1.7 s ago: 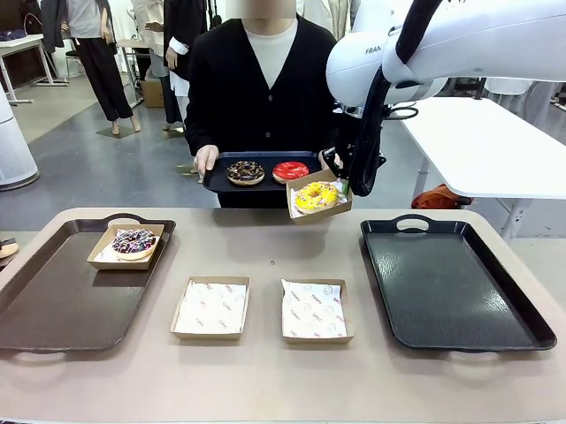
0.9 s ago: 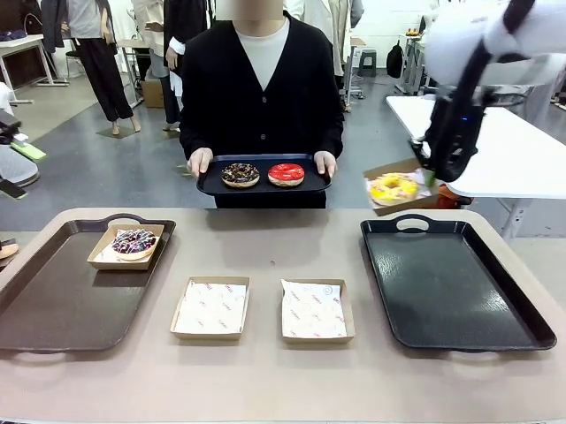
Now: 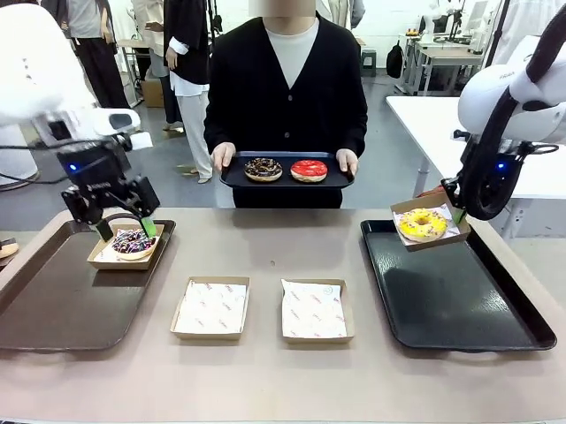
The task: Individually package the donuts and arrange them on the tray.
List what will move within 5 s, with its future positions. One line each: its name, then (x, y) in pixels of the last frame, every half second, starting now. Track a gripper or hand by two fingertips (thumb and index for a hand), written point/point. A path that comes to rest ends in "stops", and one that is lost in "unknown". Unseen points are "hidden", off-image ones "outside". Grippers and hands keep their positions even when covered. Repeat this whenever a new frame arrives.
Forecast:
yellow frosted donut: (423, 224) (421, 227) (420, 227) (420, 227) (420, 227) (408, 234) (400, 242) (396, 244) (397, 248) (399, 254) (399, 254)
paper-lined cardboard box: (430, 222) (428, 224) (427, 224) (427, 224) (427, 224) (415, 231) (406, 240) (402, 242) (403, 246) (404, 254) (404, 254)
robot's left gripper: (149, 234)/(109, 239) (175, 266)/(136, 264) (195, 280)/(155, 280) (195, 282)/(155, 282) (195, 282)/(155, 282) (191, 285)/(149, 286) (197, 296)/(154, 297) (200, 302)/(158, 304) (195, 303)/(169, 305) (191, 305)/(173, 306) (182, 304)/(182, 304)
robot's right gripper: (457, 219)/(457, 219) (455, 222)/(454, 222) (455, 222)/(454, 222) (455, 222)/(454, 222) (454, 222)/(454, 222) (442, 229)/(442, 229) (432, 239)/(432, 239) (429, 239)/(429, 239) (444, 237)/(416, 234) (448, 236)/(412, 233) (449, 234)/(411, 231)

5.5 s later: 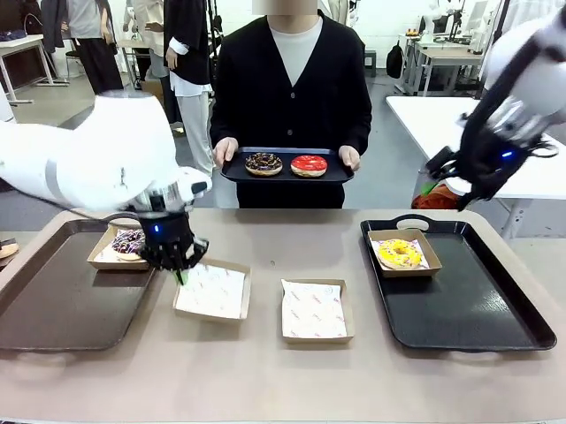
paper-lined cardboard box: (213, 290) (218, 228) (225, 212) stops
chocolate donut with golden sprinkles: (264, 164) (263, 164) (263, 163) (263, 162) (261, 163) (261, 163) (249, 168) (237, 203) (228, 215) stops
red frosted donut: (309, 166) (309, 166) (308, 166) (307, 165) (305, 168) (306, 166) (306, 168) (310, 171) (311, 174) (305, 175) (294, 176)
small dark serving tray: (287, 165) (287, 165) (287, 164) (286, 163) (284, 165) (285, 165) (285, 166) (288, 168) (289, 171) (283, 172) (272, 173)
hand on the left: (228, 160)/(221, 166) (232, 159)/(221, 165) (229, 157)/(219, 164) (247, 138)/(236, 154) (281, 161)/(275, 171) (280, 165)/(272, 171) (274, 167)/(262, 175) (264, 204)/(248, 216) (250, 193)/(235, 206) (234, 144)/(229, 156) (215, 159)/(206, 170)
hand on the right: (347, 164)/(355, 170) (346, 165)/(354, 170) (346, 166)/(354, 171) (345, 166)/(353, 171) (343, 168)/(351, 172) (344, 168)/(352, 172) (344, 169)/(352, 173) (347, 170)/(355, 174) (348, 172)/(356, 176) (344, 173)/(352, 178) (332, 174)/(340, 178)
robot's left gripper: (183, 287)/(183, 287) (187, 222)/(186, 222) (196, 202)/(196, 202) stops
robot's right gripper: (455, 211)/(422, 197) (557, 203)/(541, 167) outside outside stops

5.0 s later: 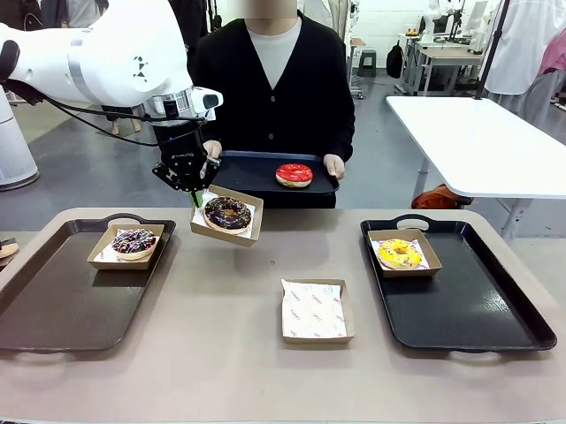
paper-lined cardboard box: (227, 216) (214, 210) (191, 201) (155, 199) (112, 211) (97, 217) (96, 219) (96, 221) (81, 242) (72, 270) (69, 279)
chocolate donut with golden sprinkles: (227, 215) (215, 210) (195, 202) (162, 199) (120, 211) (106, 218) (106, 221) (105, 223) (92, 246) (84, 275) (81, 283)
red frosted donut: (294, 176) (296, 175) (303, 172) (310, 171) (314, 171) (313, 171) (311, 171) (309, 171) stops
small dark serving tray: (272, 173) (274, 173) (281, 171) (288, 170) (292, 170) (291, 170) (289, 170) stops
hand on the left: (215, 159)/(206, 170) (216, 161)/(207, 170) (222, 163)/(214, 169) (228, 164)/(220, 168) stops
hand on the right: (332, 174)/(340, 178) (334, 173)/(342, 177) (342, 170)/(350, 175) (349, 169)/(357, 174) (352, 169)/(360, 174) (351, 169)/(359, 174) (350, 168)/(358, 174) stops
robot's left gripper: (199, 204)/(198, 204) (199, 204)/(198, 204) (190, 201)/(190, 201) (125, 186)/(124, 186) (84, 200)/(84, 200) (70, 211)/(70, 212) (71, 210)/(70, 211) (71, 211)/(70, 211) (51, 227)/(50, 227) (42, 261)/(42, 261) (38, 269)/(38, 269)
robot's right gripper: outside outside (564, 244)/(559, 212) (514, 218)/(488, 197) (441, 222)/(403, 212) (411, 247)/(370, 243) (413, 240)/(373, 235) (412, 243)/(371, 239) (381, 266)/(335, 269) (374, 274)/(330, 276) (381, 288)/(338, 290)

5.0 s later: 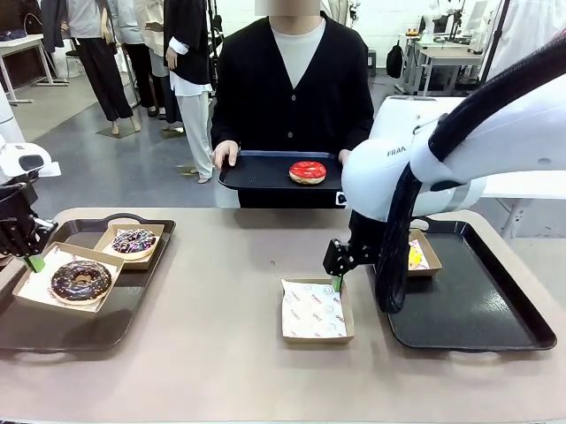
paper-lined cardboard box: (69, 279) (70, 283) (70, 285) (75, 286) (83, 286) (83, 297) stops
paper-lined cardboard box: (317, 311) (317, 311) (317, 311) (317, 311) (317, 311) (317, 311) (320, 312) (317, 287) (309, 246) (304, 220) (301, 214)
chocolate donut with golden sprinkles: (81, 283) (82, 287) (82, 288) (87, 288) (95, 289) (94, 298) stops
hand on the left: (232, 164)/(218, 169) (232, 165)/(218, 169) (232, 165)/(218, 170) (231, 166)/(218, 170) (231, 167)/(218, 170) (232, 168)/(218, 170) (232, 168)/(218, 170) (232, 167)/(219, 170) (232, 166)/(219, 169) (240, 166)/(231, 167) (259, 166)/(261, 164)
robot's left gripper: (38, 269)/(38, 269) (39, 273)/(39, 273) (40, 274)/(39, 274) (44, 273)/(43, 273) (56, 275)/(54, 275) (64, 276)/(47, 277) (73, 272)/(34, 274) (80, 262)/(37, 268) (43, 201)/(21, 230) outside outside
robot's right gripper: (381, 288)/(338, 290) (374, 301)/(331, 300) (372, 304)/(329, 302) (374, 306)/(330, 304) (358, 314)/(346, 314) (352, 313)/(351, 313) (351, 313)/(351, 313) (350, 305)/(349, 305) (345, 249)/(344, 249) (332, 208)/(332, 208) (326, 200)/(325, 200)

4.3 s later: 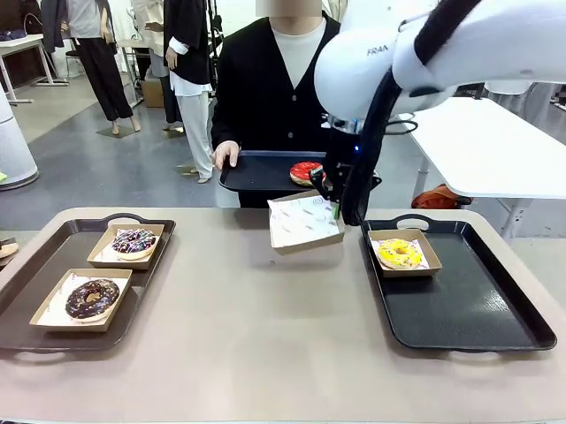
paper-lined cardboard box: (305, 222) (302, 216) (300, 211) (297, 206) (297, 206) (297, 206) (298, 206) (298, 207) (298, 208) (299, 208) (312, 212)
red frosted donut: (308, 173) (307, 172) (305, 171) (304, 170) (304, 170) (280, 158) (286, 176) (292, 193) (295, 204) (296, 205) (308, 211)
small dark serving tray: (286, 171) (285, 171) (284, 171) (283, 170) (283, 170) (285, 170) (283, 171) (281, 172) (276, 174) (268, 175) (272, 173)
hand on the left: (233, 165)/(219, 169) (251, 166)/(249, 165) (270, 167)/(279, 162) (289, 168)/(309, 159) (294, 176)/(313, 165) (260, 166)/(296, 155) (245, 168)/(262, 165) (229, 169)/(228, 175) (211, 170)/(208, 182) (204, 170)/(200, 179) (209, 168)/(204, 177)
hand on the right: (348, 170)/(355, 176) (346, 170)/(354, 175) (345, 170)/(353, 175) (344, 170)/(352, 175) (344, 170)/(352, 175) (345, 170)/(353, 175) (343, 170)/(351, 175) (341, 170)/(349, 176) (335, 172)/(343, 177) (327, 172)/(336, 177) (329, 169)/(339, 175)
robot's left gripper: (4, 185)/outside (2, 187)/(0, 231) outside stops
robot's right gripper: (339, 218)/(338, 218) (325, 201)/(325, 201) (330, 200)/(329, 200) (328, 200)/(327, 200) (328, 200)/(327, 200) (328, 200)/(327, 200) (328, 200)/(327, 200) (328, 200)/(327, 200) (328, 200)/(327, 200) (328, 200)/(327, 200) (337, 202)/(337, 202)

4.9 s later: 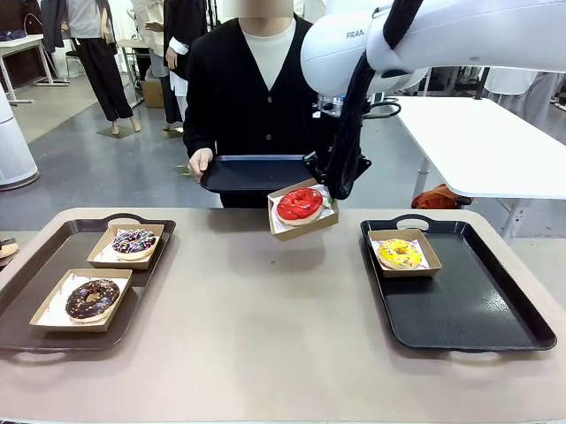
paper-lined cardboard box: (303, 208) (348, 229) (392, 249) (432, 274) (452, 285) (442, 288) (440, 292) (438, 297) stops
red frosted donut: (300, 207) (342, 227) (385, 247) (424, 273) (441, 284) (434, 286) (433, 290) (431, 294) stops
small dark serving tray: (266, 174) (295, 169) (324, 164) (359, 155) (396, 148) (426, 146) (443, 148) (460, 151) (472, 155) (476, 158) (479, 160)
hand on the left: (203, 169)/(198, 178) (233, 166)/(229, 176) (264, 164)/(261, 173) (305, 160)/(302, 170) (367, 156)/(363, 164) (432, 162)/(430, 169) (449, 164)/(446, 172) (466, 167)/(463, 175) (480, 170)/(477, 179) (489, 172)/(485, 180) (496, 173)/(492, 181)
hand on the right: (325, 171)/(334, 177) (346, 162)/(356, 167) (366, 152)/(379, 157) (388, 139)/(402, 143) (402, 127)/(412, 130) (403, 125)/(412, 127) (420, 129)/(427, 129) (436, 133)/(442, 130) (448, 137)/(454, 134) (453, 140)/(459, 138) (454, 141)/(460, 140)
robot's right gripper: (332, 201)/(331, 201) (377, 206)/(376, 206) (427, 233)/(426, 233) (466, 268)/(466, 268) (483, 283)/(482, 283) (473, 284)/(472, 284) (466, 284)/(466, 284) (484, 285)/(449, 280) (489, 284)/(447, 279) (487, 265)/(444, 256) (449, 225)/(427, 201)

